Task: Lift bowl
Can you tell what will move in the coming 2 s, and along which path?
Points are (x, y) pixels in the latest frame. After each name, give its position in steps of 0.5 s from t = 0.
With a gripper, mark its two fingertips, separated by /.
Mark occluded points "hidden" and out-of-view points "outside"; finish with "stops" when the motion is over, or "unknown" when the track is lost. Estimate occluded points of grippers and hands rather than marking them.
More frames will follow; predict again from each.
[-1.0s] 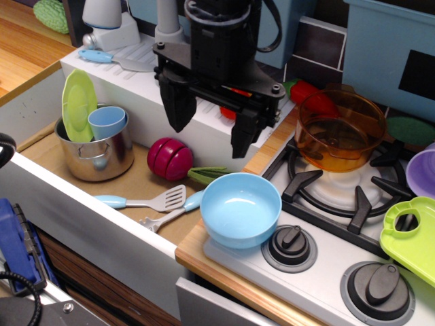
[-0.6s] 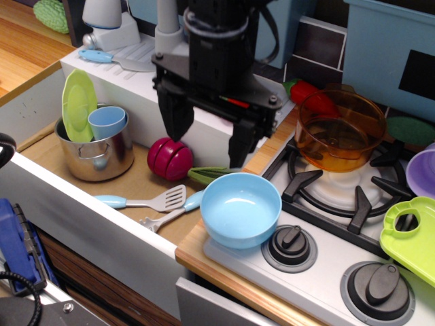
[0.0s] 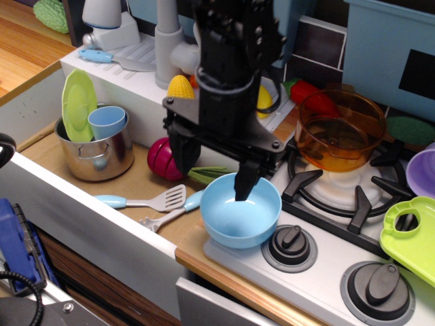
light blue bowl: (241, 211) (240, 210) (239, 208) (243, 185) (243, 143)
black gripper: (184, 175)/(240, 200) (182, 197)/(230, 217) (197, 207)/(220, 217) (197, 184)/(209, 188) (192, 137)/(204, 141)

